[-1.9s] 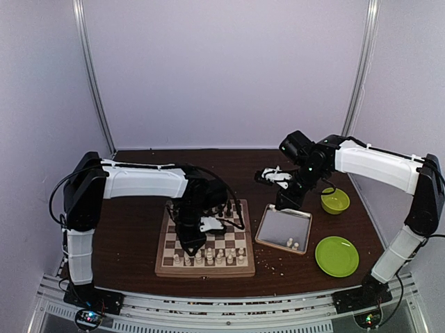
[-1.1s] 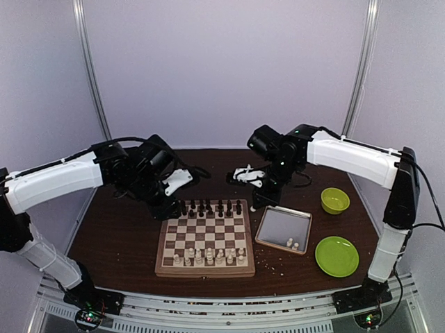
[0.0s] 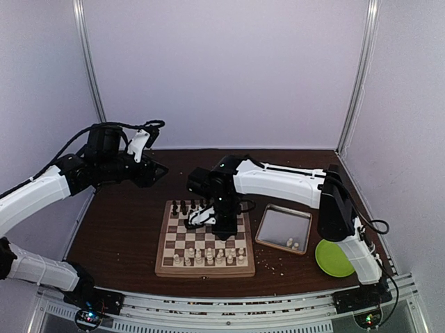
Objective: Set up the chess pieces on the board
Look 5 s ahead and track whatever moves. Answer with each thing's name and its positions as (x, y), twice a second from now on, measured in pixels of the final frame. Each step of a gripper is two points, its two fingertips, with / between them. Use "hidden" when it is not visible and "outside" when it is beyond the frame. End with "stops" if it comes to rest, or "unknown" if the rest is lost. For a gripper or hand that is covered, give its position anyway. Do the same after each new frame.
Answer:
white pawn: (224, 239) (224, 239) (224, 239) (224, 239) (224, 239) (224, 239) (224, 239) hidden hidden hidden (179, 253)
robot's left gripper: (156, 163)/(167, 170) (161, 170)/(172, 177) (197, 197)/(206, 206) (215, 228)/(222, 239) (219, 233)/(225, 240) (222, 235)/(225, 239) (223, 238)/(224, 240) (200, 234)/(202, 236) (179, 246)/(180, 248) (178, 249)/(179, 251) (178, 250)/(181, 254)
robot's right gripper: (224, 239)/(224, 236) (235, 220)/(236, 212) (288, 208)/(291, 202) (291, 194)/(295, 187) (291, 196)/(294, 188) (290, 196)/(294, 189) (290, 197)/(294, 189) (290, 199)/(294, 191) (289, 200)/(293, 193) stops

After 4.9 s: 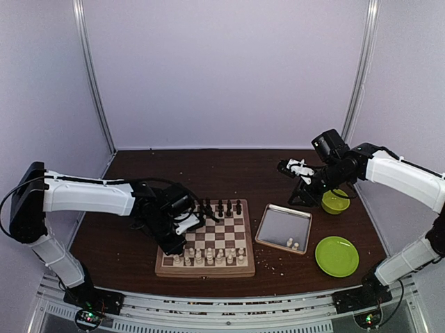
white pawn: (289, 242) (289, 242) (289, 242) (289, 242) (289, 242) (288, 242) (288, 242) (288, 242) (287, 240) (277, 226) (254, 220)
robot's left gripper: (178, 250)/(180, 253) (175, 247)/(180, 253) (182, 185)/(189, 194) (170, 141)/(191, 158) (175, 142)/(192, 155) (178, 143)/(194, 155) (179, 143)/(195, 156) (181, 144)/(196, 157) (182, 146)/(197, 158) (184, 147)/(199, 160) (175, 140)/(191, 153)
robot's right gripper: (289, 203)/(293, 195) (289, 203)/(293, 195) (292, 203)/(295, 196) (303, 221)/(305, 213) (297, 244)/(298, 237) (294, 241)/(295, 234) (287, 239)/(288, 232) (287, 243)/(288, 238) (287, 237)/(288, 235) (285, 227)/(285, 226) (247, 215)/(248, 213)

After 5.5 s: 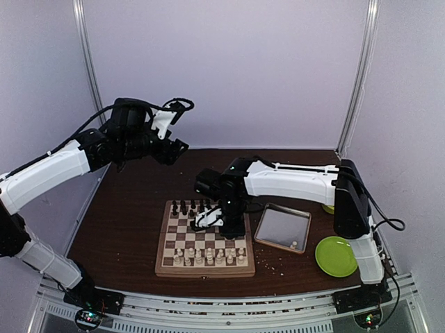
white pawn: (230, 238) (231, 239) (231, 239) (231, 239) (231, 239) (231, 239) (230, 237) hidden hidden (168, 250) (168, 252)
robot's left gripper: (170, 134)/(187, 147) (170, 134)/(187, 147) (175, 137)/(190, 149) (219, 187)/(224, 199) (230, 222)/(234, 234) (229, 229)/(233, 239) (229, 234)/(230, 237) (198, 231)/(199, 233) (167, 243)/(168, 245) (168, 247)/(169, 248) (167, 249)/(170, 252)
robot's right gripper: (230, 237)/(230, 234) (231, 241)/(231, 237) (250, 221)/(250, 213) (293, 202)/(296, 195) (294, 197)/(297, 189) (294, 198)/(297, 190) (294, 198)/(297, 190) (293, 200)/(296, 192) (293, 201)/(296, 193) stops

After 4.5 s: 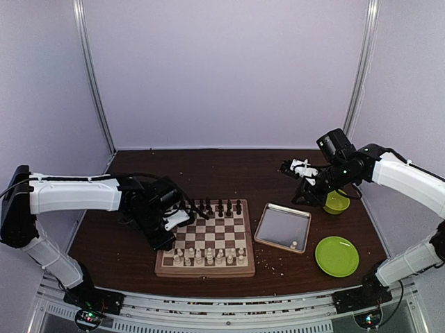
white rook: (293, 245) (293, 245) (293, 245) (293, 245) (293, 245) (292, 244) (289, 242) (283, 235) (270, 222) (233, 226) (231, 233)
robot's left gripper: (168, 247)/(169, 248) (167, 249)/(170, 252) (167, 227)/(172, 236) (174, 134)/(191, 149) (165, 134)/(183, 146) (169, 134)/(186, 146) (174, 137)/(190, 150) (177, 138)/(193, 151) (177, 137)/(193, 150) (158, 123)/(177, 133) (157, 122)/(175, 133)
robot's right gripper: (293, 202)/(296, 194) (293, 203)/(295, 195) (293, 206)/(296, 198) (297, 243)/(297, 233) (297, 247)/(297, 238) (294, 247)/(294, 242) (290, 240)/(290, 237) (289, 233)/(289, 231) (273, 222)/(274, 220) (236, 226)/(236, 222) (234, 232)/(233, 229)

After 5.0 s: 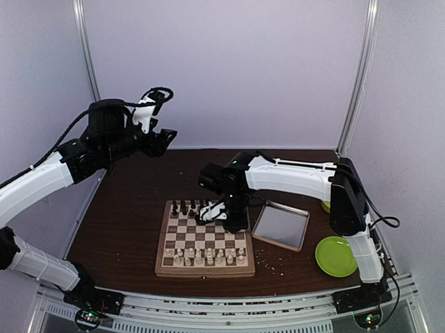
white rook: (231, 232) (231, 234) (231, 234) (231, 234) (231, 234) (231, 234) (231, 234) (225, 230) (200, 223) (167, 227) (162, 241)
robot's left gripper: (157, 122)/(175, 133) (157, 123)/(176, 134) (173, 134)/(188, 145) (223, 196)/(230, 210) (227, 216)/(234, 228) (229, 223)/(236, 233) (228, 229)/(233, 236) (230, 232)/(231, 234) (195, 209)/(197, 210) (162, 223)/(164, 225) (159, 240)/(161, 242)
robot's right gripper: (234, 232)/(234, 228) (233, 237)/(233, 231) (263, 204)/(264, 196) (306, 184)/(322, 163) (303, 190)/(313, 177) (303, 194)/(311, 181) (303, 196)/(310, 184) (302, 198)/(309, 186) (301, 200)/(308, 189) (297, 204)/(302, 194) (296, 207)/(301, 196)

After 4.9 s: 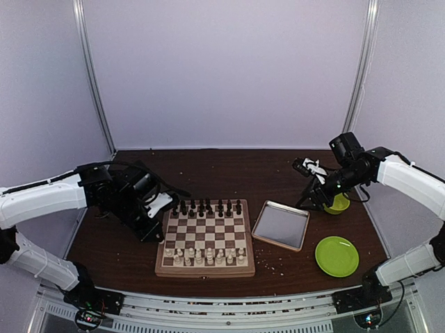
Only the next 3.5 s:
white rook: (161, 240) (165, 251) (167, 258) stops
robot's left gripper: (159, 237)/(161, 239) (161, 251)/(164, 253) (166, 253)/(169, 255) (167, 258)/(169, 260) (166, 257)/(170, 261) (165, 235)/(172, 242) (144, 144)/(167, 157) (125, 146)/(152, 156)
robot's right gripper: (296, 207)/(301, 196) (297, 208)/(301, 197) (297, 209)/(302, 198) (297, 209)/(301, 198) (296, 209)/(301, 198) (296, 209)/(301, 199) (301, 173)/(310, 162) (315, 144)/(340, 136)

